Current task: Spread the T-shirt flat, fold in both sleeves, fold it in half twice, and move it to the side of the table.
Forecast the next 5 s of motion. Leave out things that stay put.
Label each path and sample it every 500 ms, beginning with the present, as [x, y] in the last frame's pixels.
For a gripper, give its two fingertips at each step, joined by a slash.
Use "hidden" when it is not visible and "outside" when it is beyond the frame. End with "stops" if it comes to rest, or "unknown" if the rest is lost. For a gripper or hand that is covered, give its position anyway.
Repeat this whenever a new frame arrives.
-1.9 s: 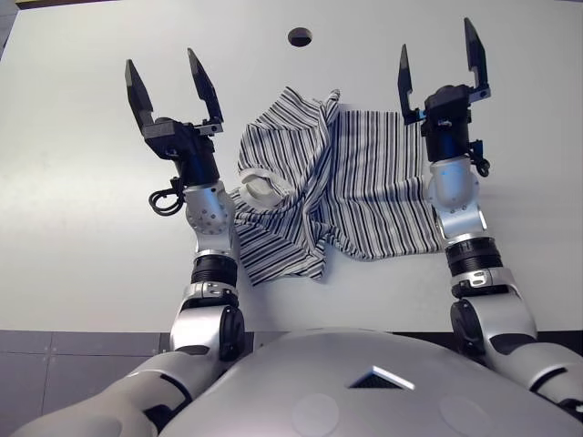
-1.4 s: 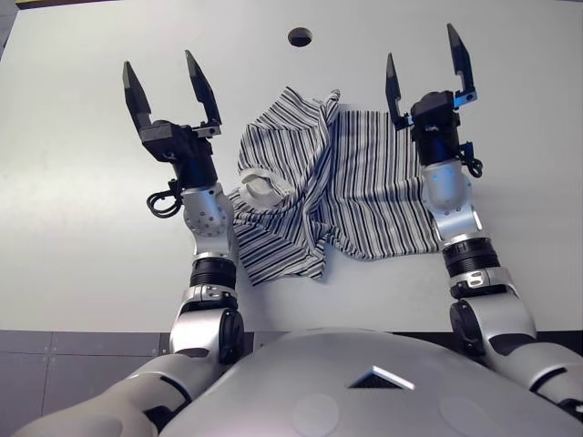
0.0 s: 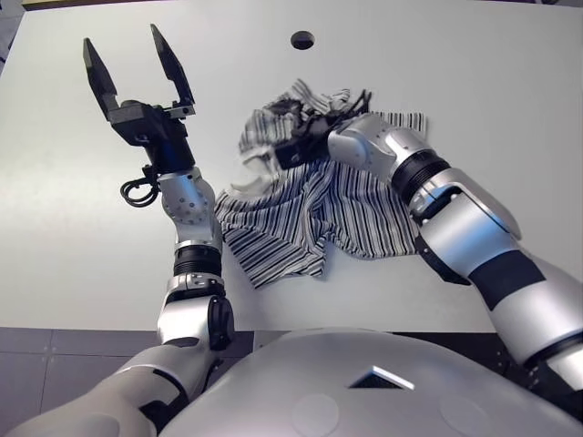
striped T-shirt: [326, 184] [423, 154] [423, 152] [420, 152] [325, 137] [324, 148] [322, 169] [318, 188] stops
left gripper: [87, 38]/[152, 24] [81, 19]/[153, 11] [251, 44]/[288, 83] [341, 99]/[324, 130] [266, 48]/[260, 92] [244, 89]/[288, 106] [301, 222]/[296, 257] [254, 210]/[258, 246] [149, 134]/[176, 170] [165, 117]/[171, 153] [189, 104]/[189, 139]
right gripper: [266, 117]/[272, 108] [441, 77]/[448, 73] [417, 36]/[470, 0] [383, 15]/[458, 0] [372, 5]/[455, 0] [382, 5]/[465, 0] [397, 2]/[473, 0] [376, 18]/[424, 0] [353, 56]/[379, 0] [357, 60]/[387, 1] [362, 63]/[392, 5]

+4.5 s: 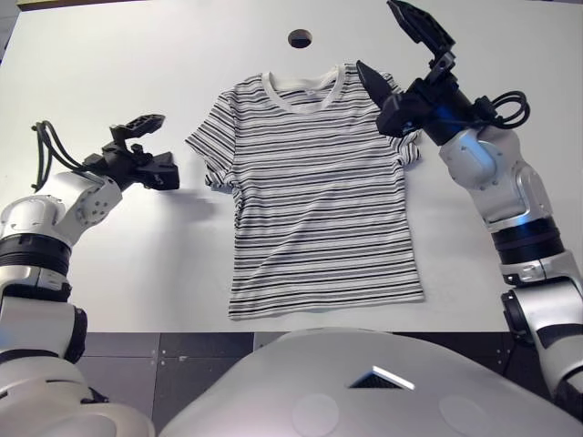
left gripper: [165, 117]/[171, 153] [189, 104]/[189, 139] [204, 106]/[201, 141] [204, 126]/[205, 138] [208, 127]/[209, 134] [240, 109]/[240, 116] [247, 92]/[251, 110] [254, 76]/[261, 104] [220, 52]/[240, 83] [186, 29]/[220, 63] [197, 32]/[230, 66]
right gripper: [357, 60]/[387, 1] [362, 63]/[392, 5] [362, 66]/[392, 9] [364, 64]/[395, 6] [366, 64]/[398, 6] [372, 71]/[402, 16] [426, 63]/[457, 12] [480, 55]/[513, 7] [450, 86]/[467, 43] [420, 117]/[421, 78] [415, 111]/[416, 96]

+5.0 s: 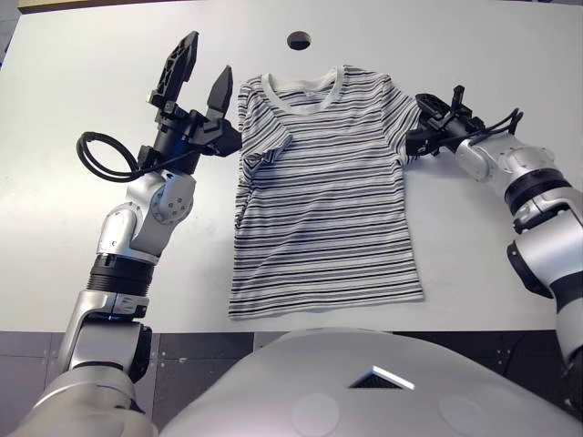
striped T-shirt: [324, 190] [324, 190] [323, 192] [322, 195] [321, 197] [321, 197] [320, 196] [320, 196] [320, 196] [318, 171] [315, 140]
left gripper: [197, 32]/[230, 66] [204, 39]/[236, 73] [186, 58]/[220, 91] [168, 77]/[204, 110] [150, 96]/[188, 128] [195, 248]/[196, 284] [226, 263]/[224, 292] [257, 279]/[251, 301] [259, 291]/[255, 299] [248, 222]/[246, 228] [235, 134]/[236, 140]
right gripper: [415, 111]/[416, 96] [419, 99]/[421, 91] [416, 87]/[428, 66] [413, 75]/[434, 42] [410, 63]/[441, 17] [451, 253]/[444, 229] [426, 271]/[418, 253] [400, 289]/[392, 277] [393, 288]/[389, 282] [390, 204]/[389, 199] [386, 101]/[388, 96]

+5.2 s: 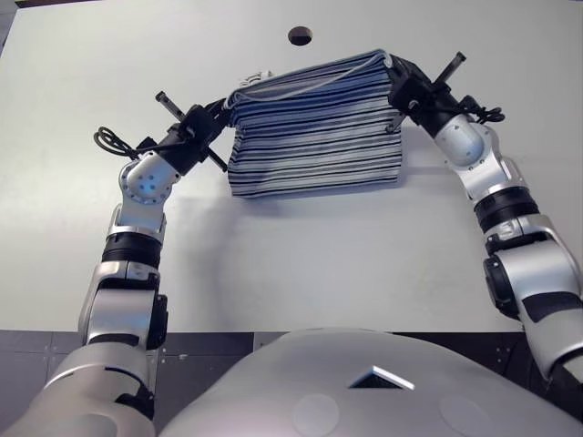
striped T-shirt: [314, 127] [310, 126] [307, 126] [304, 136] [292, 174] [280, 206] [290, 192] [305, 172] [307, 176] stops
left gripper: [230, 98]/[232, 105] [232, 102]/[236, 108] [176, 80]/[225, 88] [89, 84]/[151, 82] [30, 68]/[98, 54] [31, 72]/[97, 58] [58, 60]/[124, 52] [110, 90]/[161, 95] [201, 166]/[217, 199] [254, 205]/[251, 243] [265, 213]/[260, 241]
right gripper: [384, 60]/[388, 55] [371, 66]/[375, 59] [361, 66]/[386, 24] [363, 156]/[369, 120] [313, 225]/[302, 198] [257, 225]/[244, 191] [284, 141]/[286, 93] [334, 153]/[340, 112] [393, 211]/[397, 167] [375, 230]/[367, 191] [354, 221]/[345, 192]

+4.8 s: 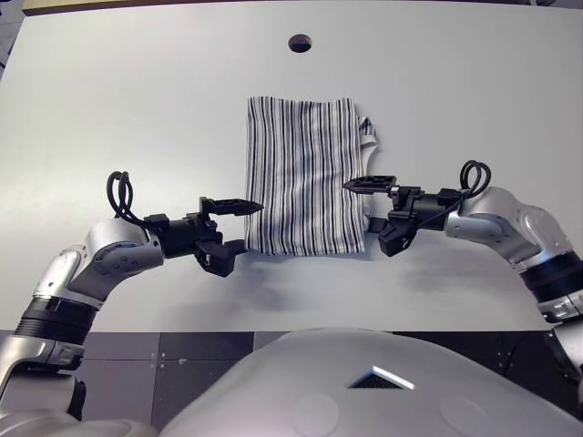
striped T-shirt: [308, 177] [308, 176] [308, 170] [308, 165] [310, 152] [312, 137] [311, 132] [312, 130] [315, 124] [545, 131] [566, 142]
left gripper: [264, 207]/[260, 243] [265, 222]/[261, 237] [258, 199]/[257, 210] [250, 175]/[252, 184] [254, 146]/[257, 154] [248, 124]/[262, 141] [206, 106]/[246, 131] [171, 106]/[226, 118] [171, 105]/[226, 106] [148, 111]/[201, 101] [138, 70]/[210, 58]
right gripper: [353, 223]/[343, 186] [355, 218]/[350, 201] [357, 197]/[352, 183] [359, 175]/[355, 164] [361, 134]/[360, 127] [354, 109]/[364, 90] [335, 94]/[360, 55] [323, 88]/[357, 54] [316, 104]/[362, 78] [544, 138]/[581, 123] [435, 0]/[504, 0]

